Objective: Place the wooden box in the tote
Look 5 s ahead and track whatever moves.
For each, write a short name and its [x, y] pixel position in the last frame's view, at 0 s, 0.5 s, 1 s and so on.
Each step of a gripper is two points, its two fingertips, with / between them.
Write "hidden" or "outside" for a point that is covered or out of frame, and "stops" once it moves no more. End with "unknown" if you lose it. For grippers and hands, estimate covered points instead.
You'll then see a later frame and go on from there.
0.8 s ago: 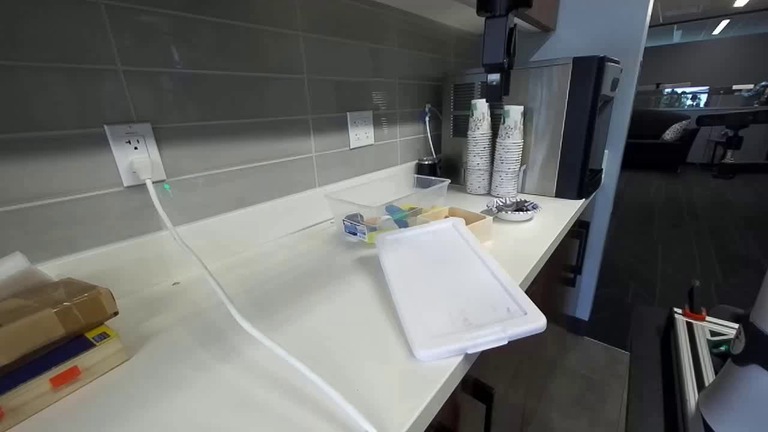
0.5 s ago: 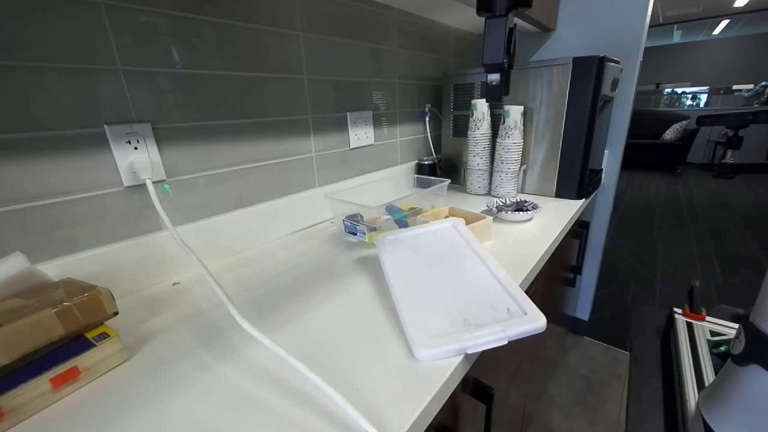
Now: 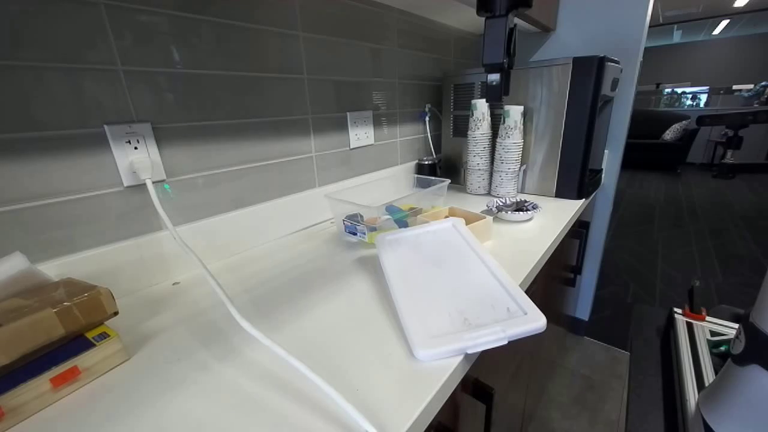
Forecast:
light wooden box: [455, 226] [455, 226] [455, 226] [455, 226] [455, 226] [455, 226] [455, 226] [454, 223] [449, 215] [456, 184] [442, 163]
white plastic lid: [450, 286] [450, 286] [450, 286] [450, 286] [450, 286] [450, 286] [450, 286] [449, 285] [446, 280] [448, 267] [438, 289]
gripper: [502, 96]/[495, 103] [492, 113]/[479, 115] [479, 139]/[459, 136] [479, 169]/[456, 166] [483, 196]/[459, 197] [483, 214]/[459, 216] [478, 220]/[465, 222] [472, 225]/[470, 225] [467, 217]/[465, 217] [477, 185]/[475, 185] [467, 165]/[465, 165]

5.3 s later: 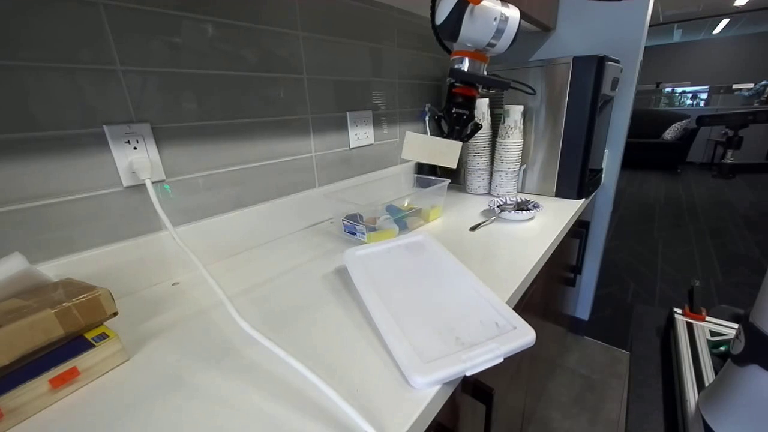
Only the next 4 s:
light wooden box: [432, 149] [412, 164] [400, 174] [391, 181] [390, 195] [390, 206] stops
gripper: [452, 159]/[450, 158] [437, 172]/[435, 172] [424, 180]/[422, 180] [418, 189]/[416, 189] [417, 201]/[415, 201] [424, 197]/[405, 193] [430, 189]/[401, 182] [438, 182]/[407, 173] [465, 173]/[429, 163]

